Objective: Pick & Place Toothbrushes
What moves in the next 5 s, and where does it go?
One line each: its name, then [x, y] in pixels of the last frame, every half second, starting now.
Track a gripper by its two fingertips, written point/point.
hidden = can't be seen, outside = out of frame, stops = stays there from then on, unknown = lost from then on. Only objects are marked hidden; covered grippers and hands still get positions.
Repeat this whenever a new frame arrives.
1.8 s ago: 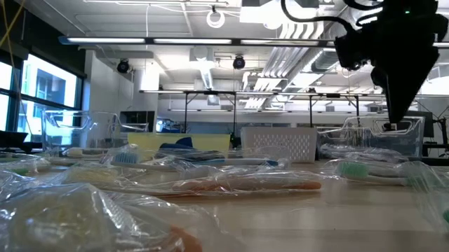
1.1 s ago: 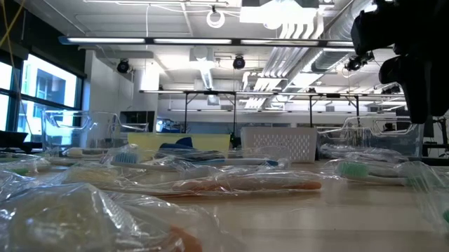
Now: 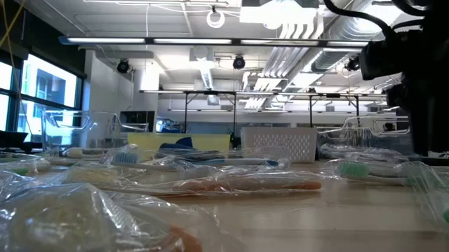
robot's right gripper: [433, 148]/[420, 149] [435, 147]/[421, 150] [433, 146]/[419, 149] [426, 142]/[413, 147] [426, 142]/[413, 147] [423, 141]/[412, 146] [412, 140]/[403, 145] [416, 143]/[406, 146] [422, 159]/[413, 161] [423, 160]/[414, 162] [430, 162]/[420, 163]

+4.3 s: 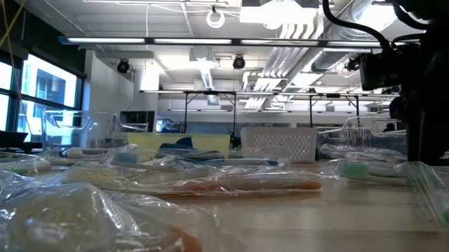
wrapped purple toothbrush: [390, 169] [390, 169] [390, 169] [390, 169] [390, 169] [390, 169] [390, 166] [388, 150] [380, 133] [370, 116] [361, 99]
robot's right gripper: [422, 160]/[413, 161] [423, 160]/[414, 162] [447, 166]/[432, 166] outside/[436, 167] outside/[435, 167] outside/[438, 182] [445, 187]/[441, 186] [433, 168]/[432, 168] [364, 97]/[364, 97] [324, 66]/[325, 66] [350, 88]/[350, 88]

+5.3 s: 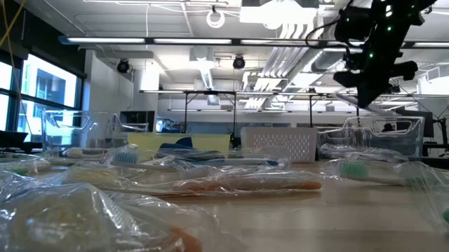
wrapped purple toothbrush: [366, 106] [368, 130] [366, 138] [366, 149] stops
robot's right gripper: [363, 104]/[363, 104] [368, 125]/[369, 124] [364, 131]/[369, 129] [360, 123]/[367, 121] [348, 98]/[350, 98] [310, 68]/[310, 68] [294, 21]/[294, 22] [296, 18]/[296, 19] [296, 18]/[296, 18] outside outside

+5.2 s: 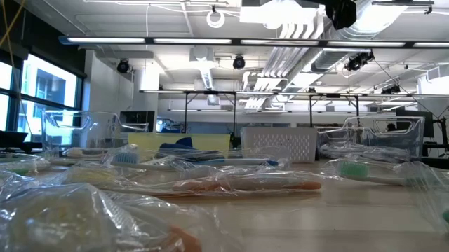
wrapped blue toothbrush: [128, 166] [128, 166] [128, 166] [128, 166] [128, 166] [128, 166] [128, 166] [128, 166] [128, 166] [128, 166] [133, 159]
robot's left gripper: outside outside [135, 46]/[135, 46] [119, 66]/[119, 66] [126, 94]/[133, 87] [114, 130]/[128, 126] [109, 149]/[124, 148] [112, 158]/[128, 157] [113, 157]/[129, 156] [112, 159]/[128, 158] [111, 160]/[124, 159]
robot's right gripper: outside outside outside [295, 1]/[295, 1] [297, 3]/[297, 3] [301, 9]/[301, 10] [304, 18]/[304, 18] [305, 21]/[305, 21] [306, 22]/[306, 22] [306, 23]/[306, 23] [307, 26]/[307, 26]

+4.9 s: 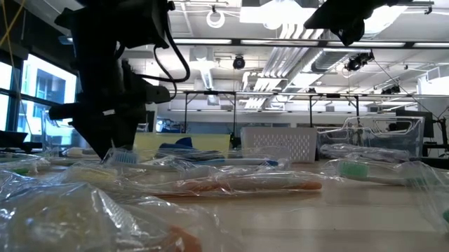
wrapped blue toothbrush: [128, 166] [154, 129] [180, 93] [193, 61] [187, 93] [185, 125] hidden hidden hidden hidden hidden
robot's left gripper: [110, 160]/[125, 159] [117, 159]/[118, 159] [159, 118]/[159, 117] [180, 61]/[180, 61] [171, 94]/[171, 94] [173, 126]/[173, 126] [175, 143]/[175, 143] [175, 142]/[173, 144] [174, 143]/[173, 144] [185, 143]/[186, 143] [187, 142]/[189, 143]
robot's right gripper: [307, 25]/[307, 25] [308, 27]/[308, 27] [315, 36]/[315, 36] [314, 18]/[314, 18] [309, 23]/[309, 24] [305, 25]/[305, 25] stops

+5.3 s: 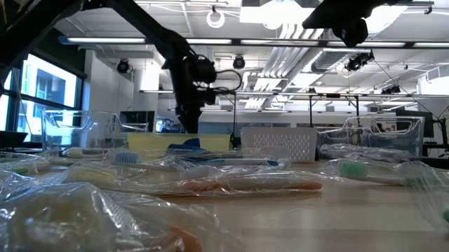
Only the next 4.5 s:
robot's left gripper: [192, 137]/[194, 138] [216, 93]/[218, 94] [220, 66]/[221, 66] [202, 23]/[202, 24] [204, 4]/outside [204, 5]/outside [203, 8]/outside [201, 14]/[202, 6] [201, 15]/[202, 6] [190, 12]/outside
robot's right gripper: [305, 25]/[305, 25] [305, 24]/[305, 24] [304, 24]/[304, 24] [304, 24]/[304, 24] [304, 24]/[304, 24] [304, 24]/[304, 24] [304, 23]/[304, 24] [304, 23]/[304, 24] [302, 17]/[302, 17] [303, 15]/[303, 15]

